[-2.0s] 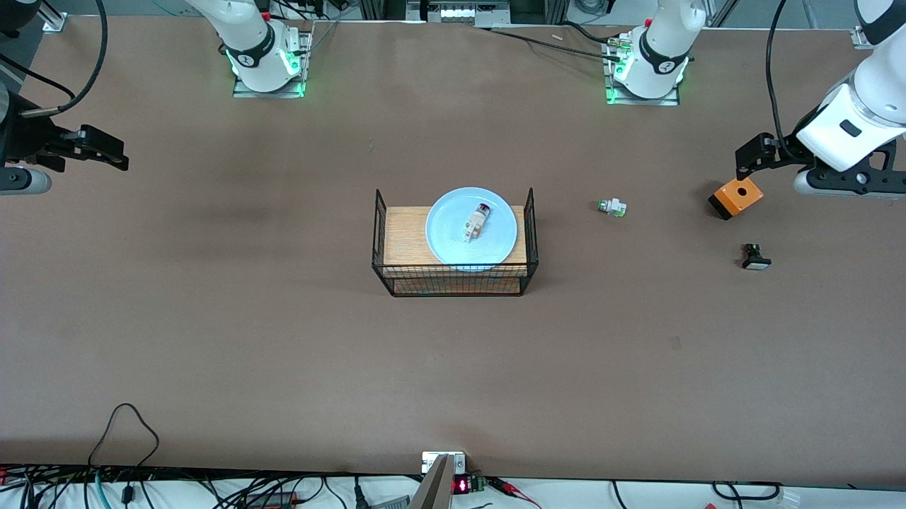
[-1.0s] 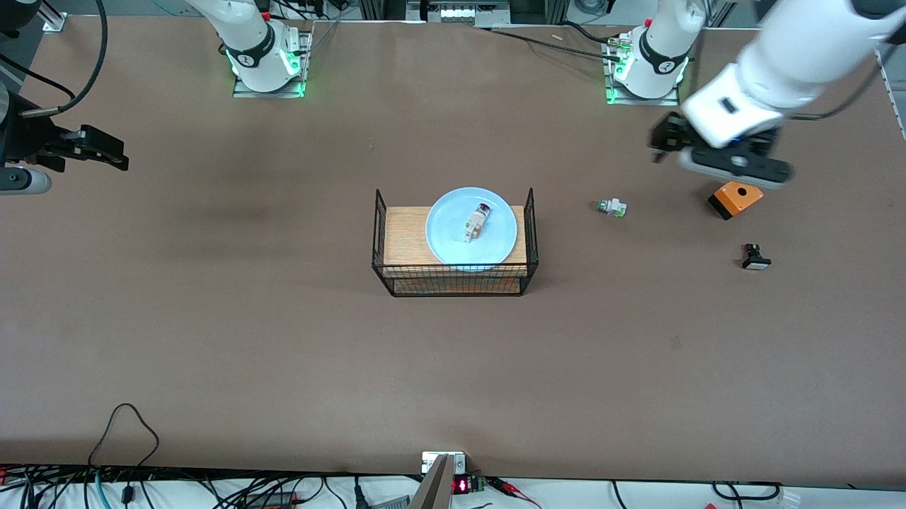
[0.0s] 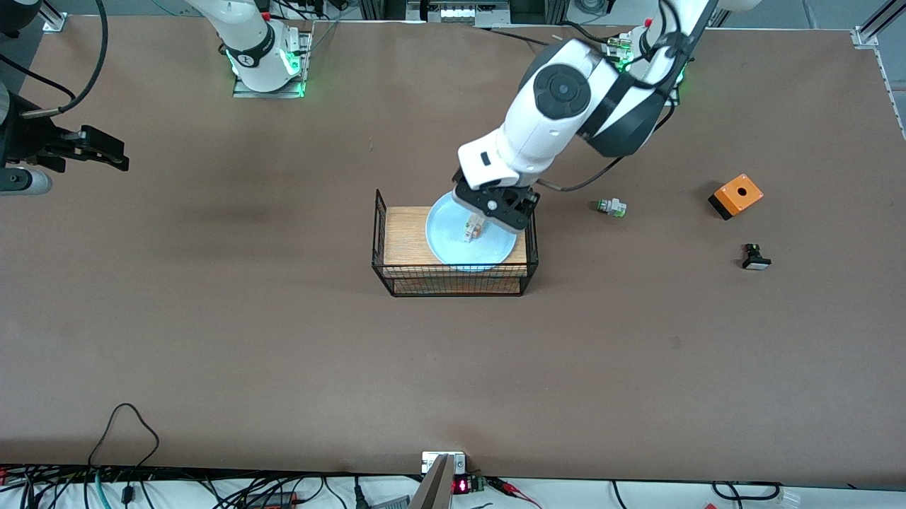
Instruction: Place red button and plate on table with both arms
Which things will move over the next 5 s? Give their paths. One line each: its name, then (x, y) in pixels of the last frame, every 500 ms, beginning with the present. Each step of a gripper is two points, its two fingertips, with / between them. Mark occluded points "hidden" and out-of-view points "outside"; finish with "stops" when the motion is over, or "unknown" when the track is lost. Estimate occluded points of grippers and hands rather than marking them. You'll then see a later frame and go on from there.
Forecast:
red button switch: (477, 222) (477, 222) hidden hidden hidden (658, 240) (686, 267) (682, 266) (677, 259) stops
robot's left gripper: (466, 192)/(505, 214) (458, 198)/(495, 219) (460, 212)/(491, 230) (467, 217)/(480, 225) (540, 190)/(556, 197) (670, 237)/(685, 242) (675, 265)/(688, 268) (672, 266)/(690, 269) (658, 249)/(696, 254) (684, 242)/(733, 250) (733, 222)/(790, 227)
robot's right gripper: (65, 167)/(124, 165) (86, 189)/(141, 188) (137, 175)/(187, 193) (196, 156)/(235, 191) (241, 156)/(273, 195) (281, 159)/(311, 198) (334, 174)/(361, 212) (386, 179)/(408, 217) (414, 184)/(437, 219) (423, 196)/(444, 227) (429, 202)/(443, 222)

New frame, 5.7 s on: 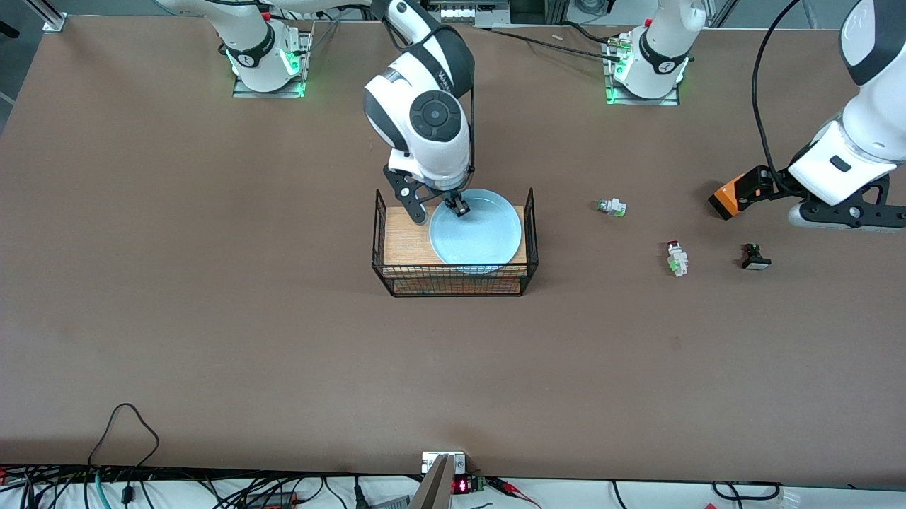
light blue plate: (476, 230) (475, 231) (462, 219) (448, 203) (427, 169) (388, 137) (324, 155) (291, 195) (258, 235) (241, 264) (233, 288)
robot's right gripper: (448, 200)/(450, 204) (451, 200)/(452, 201) (434, 187)/(434, 188) (427, 165)/(428, 166) (406, 124)/(407, 126) (355, 93)/(356, 94) (265, 129)/(267, 130) (166, 186)/(168, 186) (186, 233)/(187, 233) (193, 263)/(194, 263) (189, 277)/(191, 278)

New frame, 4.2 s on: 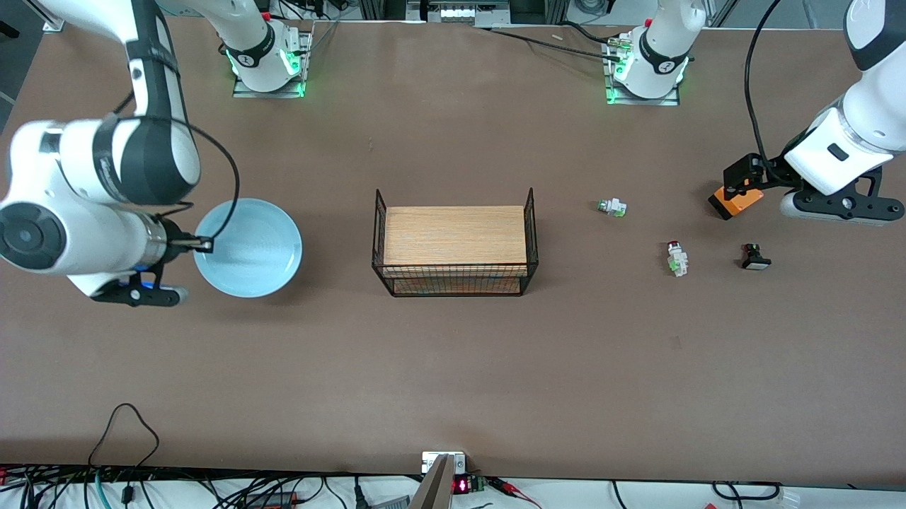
light blue plate: (248, 247) (238, 272) (236, 290) (237, 291) (240, 293) (246, 294) stops
robot's right gripper: (196, 243)/(198, 243) (188, 268)/(189, 268) (194, 280)/(195, 280) (197, 280)/(198, 280) (204, 280)/(205, 281) (212, 280)/(213, 280) (206, 278)/(222, 285) (193, 284)/(221, 295) (171, 287)/(204, 294) (143, 277)/(182, 277) (100, 264)/(149, 258)

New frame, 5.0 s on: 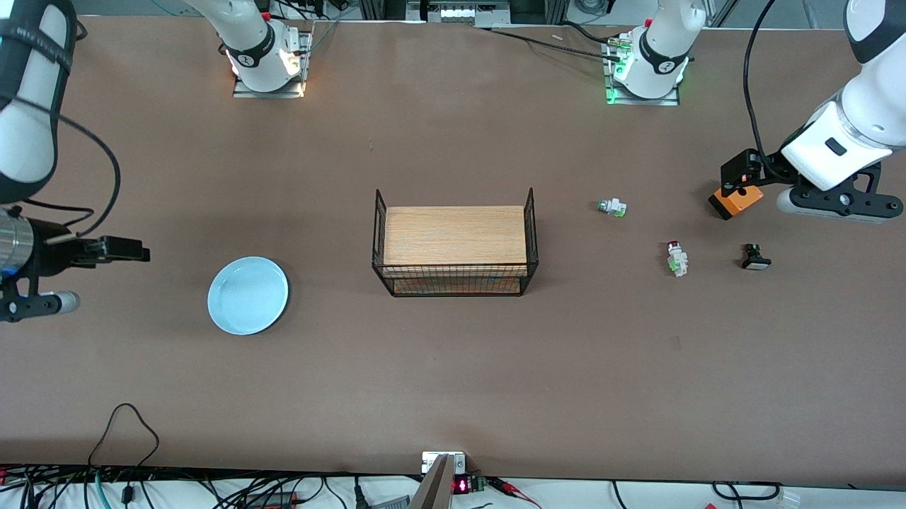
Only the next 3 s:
robot's right gripper: (97, 262)/(146, 256) (54, 225)/(117, 216) (50, 182)/(111, 177) (114, 148)/(172, 150) (52, 162)/(110, 163) (67, 144)/(122, 145) (61, 155)/(118, 156)

